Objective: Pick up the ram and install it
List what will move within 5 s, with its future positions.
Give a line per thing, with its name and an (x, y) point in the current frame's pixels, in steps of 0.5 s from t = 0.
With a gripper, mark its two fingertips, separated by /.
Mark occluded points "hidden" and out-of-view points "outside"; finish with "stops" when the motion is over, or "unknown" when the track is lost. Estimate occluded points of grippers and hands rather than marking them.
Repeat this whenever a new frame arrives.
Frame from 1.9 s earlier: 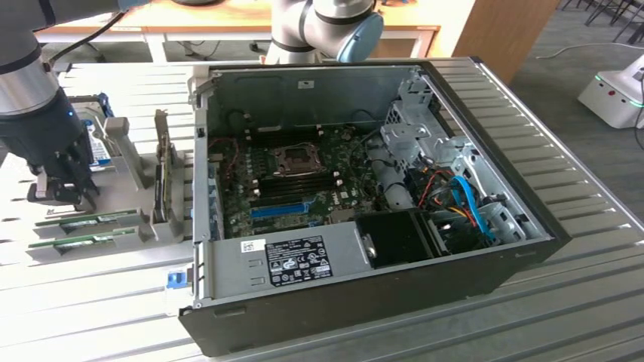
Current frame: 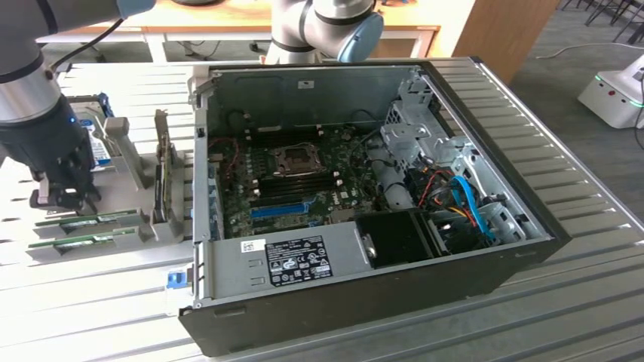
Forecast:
black robot gripper: (89, 216)/(91, 205) (89, 219)/(91, 208) (88, 221)/(90, 210) (88, 222)/(90, 211) (88, 223)/(90, 212) (88, 223)/(90, 212) (90, 225)/(92, 214) (91, 227)/(93, 216) stops

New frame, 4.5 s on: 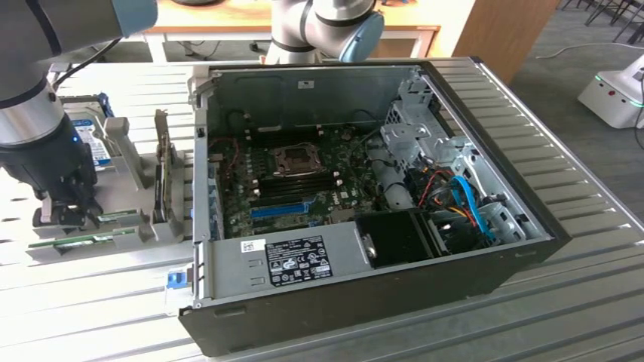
black robot gripper: (92, 229)/(94, 218) (92, 230)/(94, 219) (92, 231)/(94, 220) (92, 233)/(94, 222) (93, 235)/(95, 224) (94, 236)/(96, 225) (94, 237)/(96, 226) (94, 238)/(96, 227) (95, 239)/(97, 228) stops

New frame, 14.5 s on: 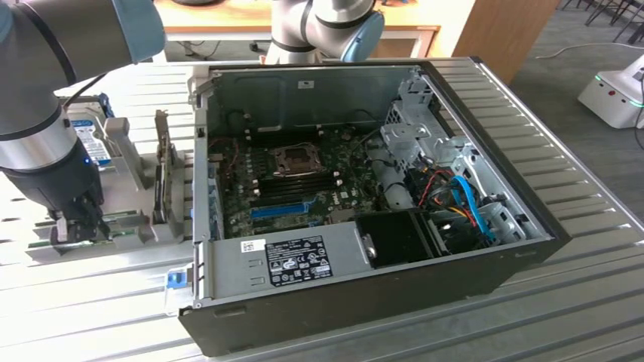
green RAM stick: (84, 240) (83, 240) (83, 239) (83, 239) (82, 237) (79, 235) (78, 233) (75, 230) (72, 227) (69, 223) (66, 219)
black robot gripper: (102, 240)/(102, 236) (101, 240)/(101, 236) (101, 239)/(101, 235) (100, 239)/(100, 235) (99, 237)/(99, 233) (97, 234)/(97, 230) (95, 232)/(95, 228) (92, 229)/(93, 225) (90, 225)/(90, 221) (87, 221)/(88, 217) (84, 217)/(85, 213)

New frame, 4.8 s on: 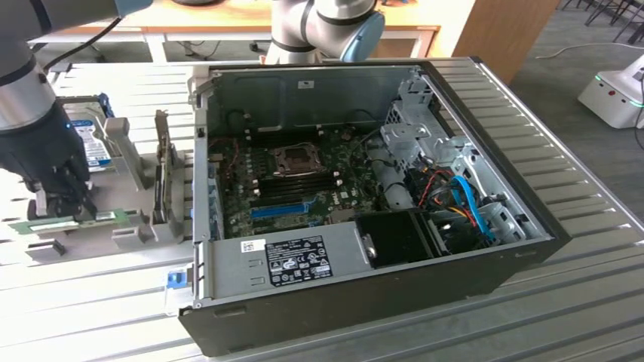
green RAM stick: (67, 221) (63, 215) (58, 209) (53, 202) (48, 196) (45, 190) (42, 185) (38, 180) (35, 175) (31, 169) (28, 164)
black robot gripper: (86, 219)/(87, 215) (81, 213)/(82, 209) (76, 207)/(77, 203) (71, 200)/(72, 196) (67, 193)/(68, 189) (63, 188)/(64, 184) (59, 183)/(60, 179) (55, 177)/(56, 173) (51, 172)/(52, 168) (46, 166)/(47, 162) (43, 161)/(44, 157)

